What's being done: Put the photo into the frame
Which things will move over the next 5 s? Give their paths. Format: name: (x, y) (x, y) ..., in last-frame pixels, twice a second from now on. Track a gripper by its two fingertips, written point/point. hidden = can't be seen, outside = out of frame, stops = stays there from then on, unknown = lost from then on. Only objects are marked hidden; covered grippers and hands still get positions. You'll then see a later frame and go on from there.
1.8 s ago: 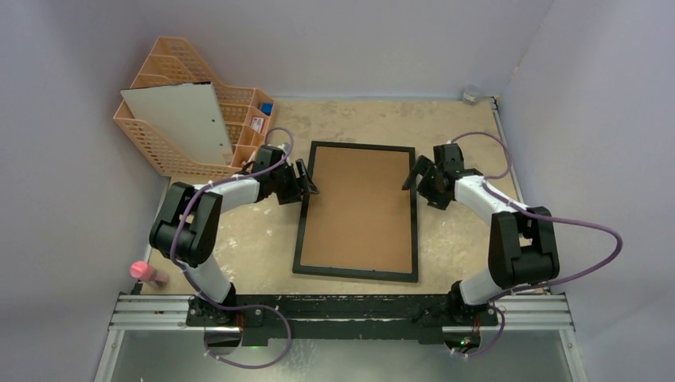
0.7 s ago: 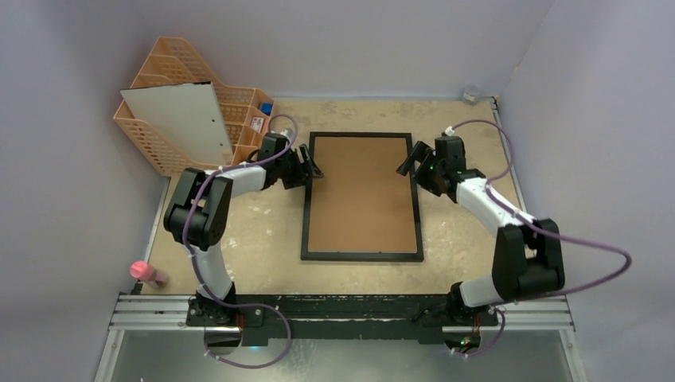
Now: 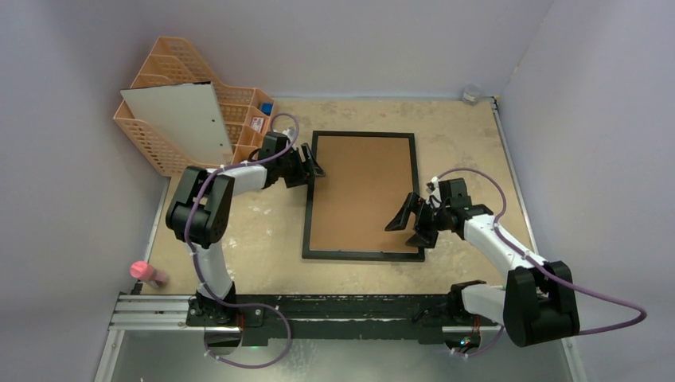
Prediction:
black picture frame with brown backing: (363, 195) (363, 195) (363, 195) (363, 195) (363, 196) (364, 200) (368, 213) stops
robot's left gripper: (309, 181)/(325, 174) (309, 181)/(325, 174) (309, 181)/(325, 175) (308, 181)/(323, 176) (308, 193)/(316, 191) (310, 200)/(316, 198) (314, 219)/(320, 217) stops
robot's right gripper: (386, 228)/(405, 242) (389, 238)/(408, 252) (387, 243)/(406, 255) (385, 209)/(402, 219) (356, 197)/(367, 201) (354, 194)/(367, 197) (319, 230)/(337, 229) (323, 252)/(331, 251) (323, 248)/(331, 247) (321, 249)/(328, 248) (322, 249)/(324, 249)

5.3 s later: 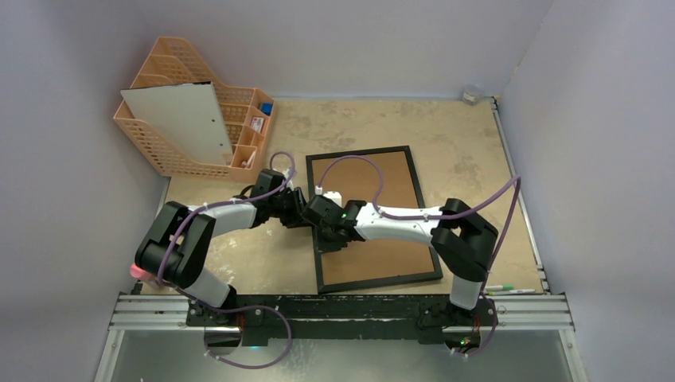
robot's right gripper: (324, 251)/(324, 251) (325, 253)/(325, 253) (327, 252)/(327, 252) (355, 243)/(355, 243) (322, 239)/(324, 239) (316, 251)/(316, 251) (319, 250)/(319, 250) (320, 251)/(320, 251) (321, 252)/(321, 252) (324, 249)/(324, 249) (327, 218)/(328, 218)

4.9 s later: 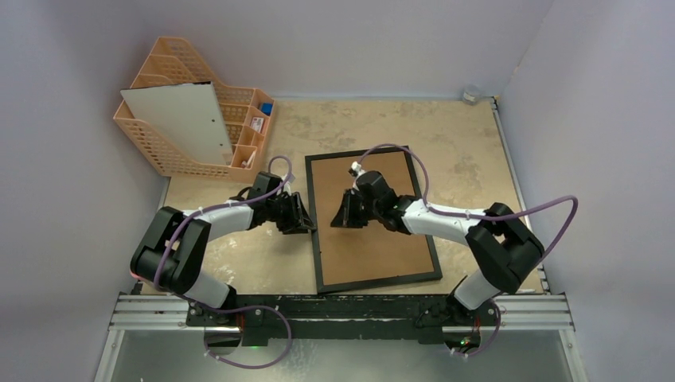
robot's right gripper: (332, 224)/(332, 224) (313, 212)/(313, 212) (317, 211)/(317, 211) (317, 212)/(317, 212) (315, 210)/(315, 210) (314, 213)/(314, 213) (315, 214)/(315, 214) (317, 213)/(317, 213) (320, 211)/(320, 211) (325, 207)/(327, 207) (313, 206)/(314, 206)

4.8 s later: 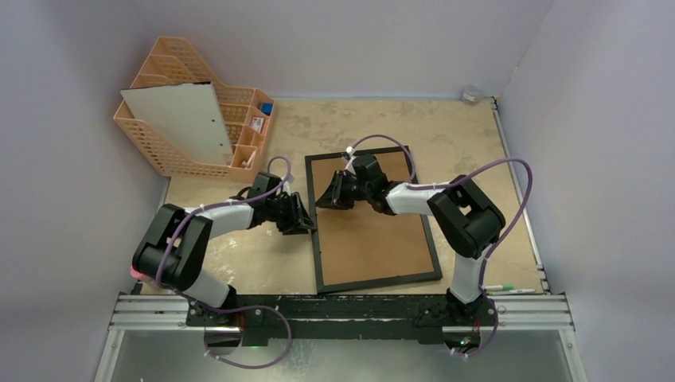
robot's left gripper: (307, 231)/(315, 227) (308, 230)/(315, 227) (309, 230)/(315, 227) (309, 230)/(315, 227) (309, 230)/(315, 227) (309, 230)/(315, 227) (309, 230)/(315, 227) (304, 225)/(313, 220) (305, 201)/(316, 195) stops
robot's right gripper: (317, 204)/(319, 205) (314, 211)/(314, 211) (316, 213)/(316, 213) (316, 212)/(316, 212) (318, 212)/(318, 212) (320, 213)/(320, 213) (323, 211)/(323, 211) (330, 197)/(331, 197) (310, 175)/(312, 176) stops

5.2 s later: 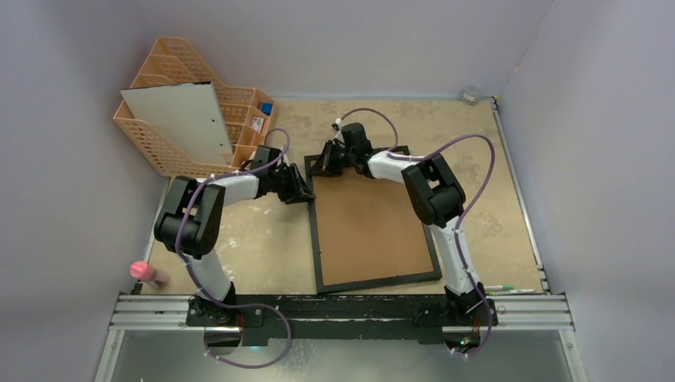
black picture frame with brown backing: (369, 216) (369, 216) (369, 216) (369, 216) (369, 216) (369, 216) (367, 214) (363, 208) stops
robot's left gripper: (307, 199)/(313, 196) (307, 199)/(313, 196) (307, 199)/(312, 196) (307, 199)/(312, 196) (304, 199)/(313, 195) (301, 193)/(315, 187) (314, 177)/(327, 171) (339, 149)/(350, 143) (331, 138)/(344, 133) (277, 163)/(292, 156) (271, 217)/(281, 211)
robot's right gripper: (311, 173)/(311, 173) (313, 172)/(313, 172) (315, 173)/(315, 173) (316, 174)/(316, 174) (362, 142)/(366, 144) (410, 177)/(432, 191) (404, 204)/(424, 218) (390, 221)/(405, 235) (402, 204)/(417, 218) (330, 196)/(344, 201) (289, 223)/(291, 223)

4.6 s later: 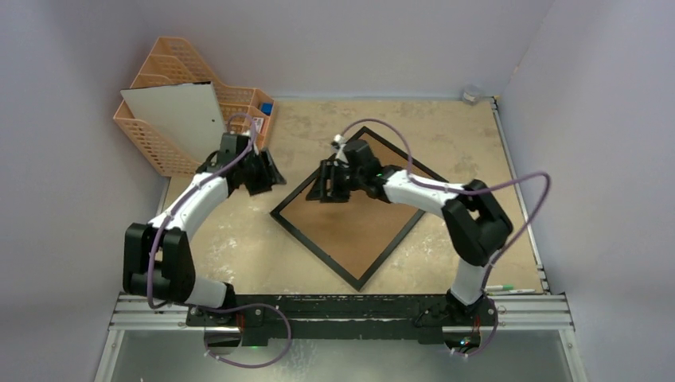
robot's left gripper: (272, 187)/(285, 181) (275, 223)/(285, 217) stops
robot's right gripper: (308, 198)/(320, 201) (291, 226)/(293, 226) (295, 230)/(296, 230) (299, 228)/(300, 228) (302, 227)/(302, 227) (308, 218)/(309, 218) (320, 218)/(325, 217) (325, 254)/(326, 253) (326, 256)/(327, 256) (328, 259)/(328, 259) (332, 254)/(332, 254)

